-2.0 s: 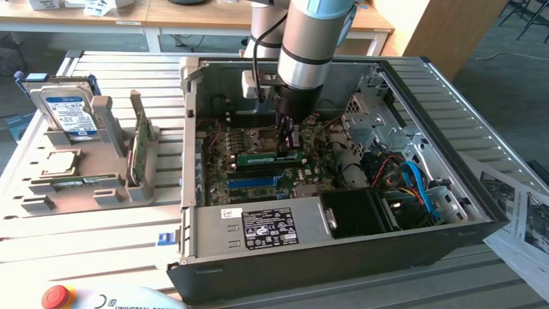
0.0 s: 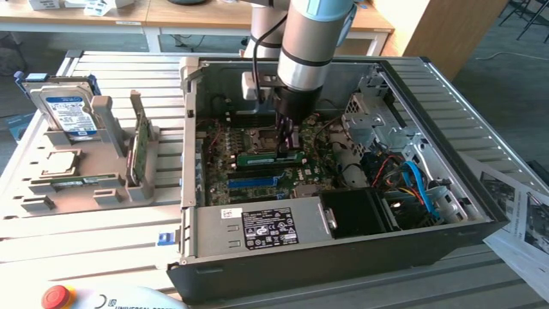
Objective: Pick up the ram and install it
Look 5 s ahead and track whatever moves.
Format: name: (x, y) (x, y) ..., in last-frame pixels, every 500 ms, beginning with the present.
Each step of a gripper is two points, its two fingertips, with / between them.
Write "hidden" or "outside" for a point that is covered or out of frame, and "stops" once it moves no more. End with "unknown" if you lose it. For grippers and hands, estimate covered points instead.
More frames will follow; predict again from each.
gripper: (279, 156)/(279, 157) (279, 157)/(279, 158) (279, 157)/(279, 158) (279, 156)/(279, 159) (278, 154)/(280, 160) (278, 154)/(280, 160) (278, 154)/(280, 160) (278, 154)/(280, 160) (279, 150)/(281, 156) (280, 145)/(282, 151) (282, 140)/(283, 146)

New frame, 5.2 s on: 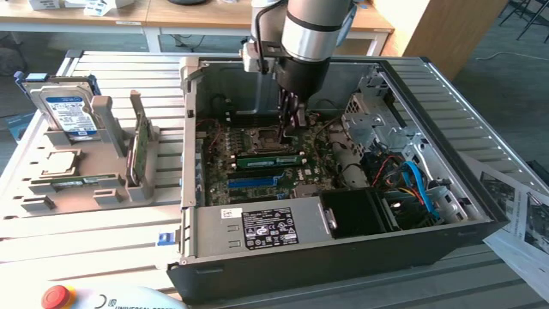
gripper: (282, 137)/(284, 143) (283, 132)/(285, 138) (285, 126)/(287, 132) (287, 119)/(288, 125) (288, 114)/(290, 120) (290, 109)/(291, 114) stops

